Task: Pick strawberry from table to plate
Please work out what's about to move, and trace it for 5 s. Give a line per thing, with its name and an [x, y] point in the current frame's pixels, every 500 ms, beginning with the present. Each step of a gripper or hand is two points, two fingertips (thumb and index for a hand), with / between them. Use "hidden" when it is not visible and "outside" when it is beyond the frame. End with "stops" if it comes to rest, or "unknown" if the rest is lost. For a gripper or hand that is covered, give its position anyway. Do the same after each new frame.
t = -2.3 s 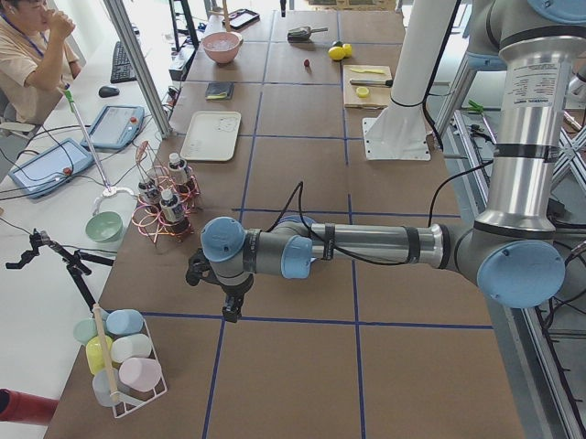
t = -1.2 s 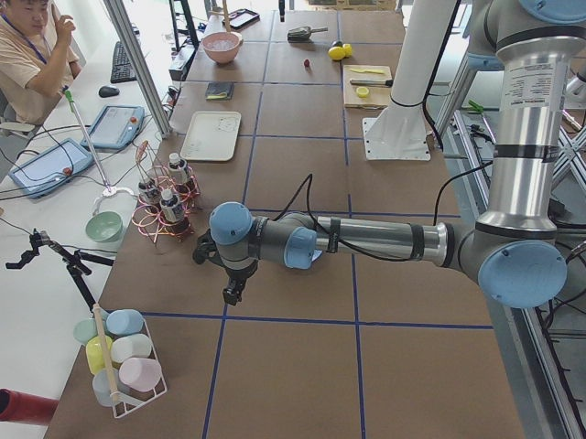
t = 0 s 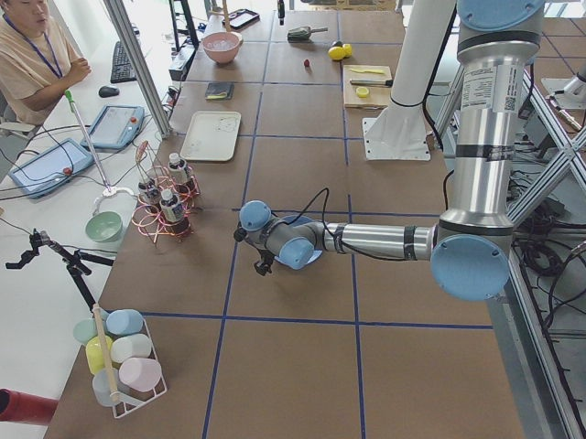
blue plate: [296, 241] [296, 241] [296, 241] [296, 241] [293, 222] [288, 184] [284, 151] [288, 144] [293, 138] [297, 133] [297, 133]
robot's left gripper: [269, 271]/[284, 251] [273, 270]/[286, 252] [279, 266]/[283, 259] [279, 266]/[284, 259] [280, 264]/[283, 259] [277, 231]/[278, 230] [278, 167]/[278, 166] [296, 145]/[296, 143] [297, 149]/[297, 148] [297, 151]/[297, 150] [295, 154]/[296, 141]
robot's right gripper: [283, 30]/[282, 24] [284, 32]/[282, 26] [284, 35]/[282, 29] [284, 35]/[281, 29] [284, 35]/[281, 29] [283, 35]/[280, 29] [282, 36]/[279, 30] [282, 36]/[279, 30] [283, 36]/[280, 30] [283, 36]/[281, 30] [288, 45]/[287, 39]

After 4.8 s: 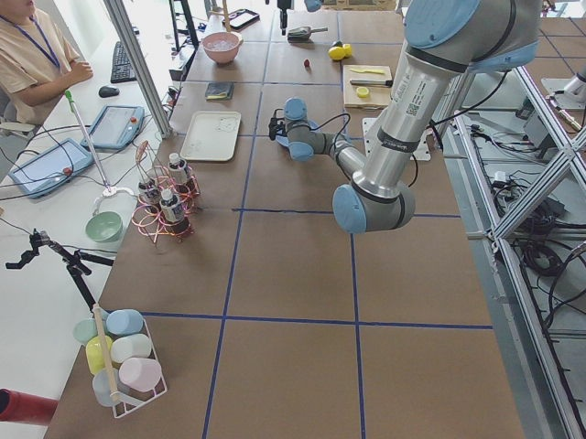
robot's left gripper: [296, 152]/[297, 144] [293, 152]/[295, 139] [293, 152]/[294, 139] [292, 153]/[294, 139] [292, 153]/[294, 140] [292, 153]/[294, 139] [293, 152]/[294, 138] [293, 152]/[295, 137] [282, 170]/[285, 155] [269, 187]/[274, 172] [267, 190]/[272, 175]
robot's right gripper: [285, 40]/[284, 35] [293, 52]/[293, 47] [302, 63]/[303, 56] [307, 69]/[307, 62] [309, 72]/[309, 65] [308, 72]/[308, 67] [307, 71]/[307, 68] [303, 71]/[304, 68] [292, 86]/[294, 84] [292, 110]/[294, 107] [289, 129]/[292, 126]

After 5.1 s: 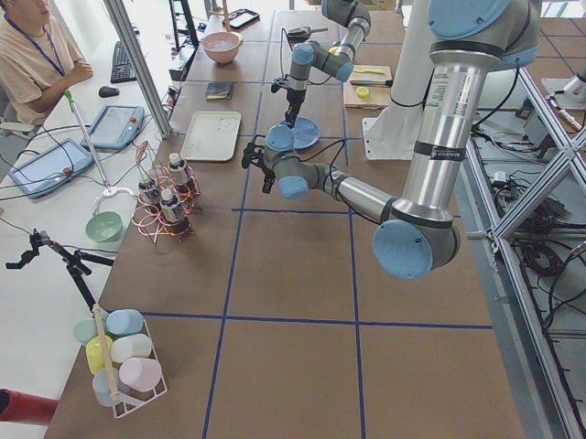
human hand on the left: [82, 63]/[91, 69] [82, 63]/[91, 69] [82, 63]/[91, 69] [82, 63]/[91, 69] [82, 63]/[91, 69] [82, 63]/[91, 69] [82, 63]/[91, 69] [82, 63]/[90, 68] [81, 63]/[89, 67] [81, 62]/[89, 67] [57, 66]/[65, 67]
robot's left gripper: [266, 191]/[271, 176] [267, 191]/[272, 176] [267, 191]/[272, 176] [267, 190]/[272, 175] [267, 189]/[272, 173] [267, 186]/[272, 170] [242, 204]/[252, 189] [222, 237]/[236, 220] [223, 265]/[239, 239] [232, 283]/[246, 255] [236, 293]/[250, 265]
robot's right gripper: [290, 132]/[293, 129] [294, 138]/[296, 135] [295, 140]/[297, 136] [294, 141]/[299, 133] [288, 130]/[295, 121] [286, 95]/[292, 88] [283, 62]/[286, 54] [284, 36]/[285, 29] [285, 22]/[285, 16] stops

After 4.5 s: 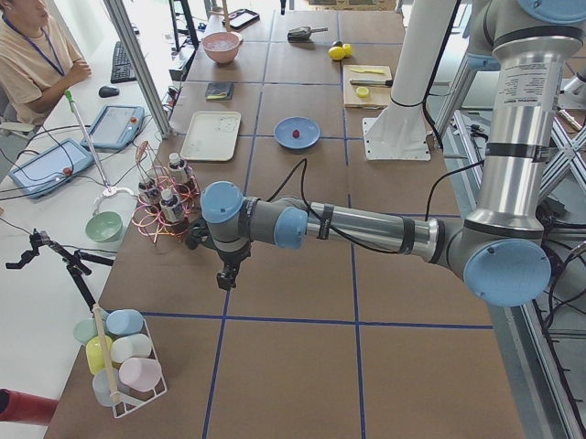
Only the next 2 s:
human hand on the left: [81, 62]/[89, 67] [58, 67]/[65, 69] [64, 87]/[69, 95] [66, 94]/[73, 104] [67, 94]/[76, 104]
robot's left gripper: [232, 284]/[246, 256] [236, 293]/[250, 265] [233, 291]/[248, 263] [251, 305]/[264, 275] [264, 313]/[269, 282]

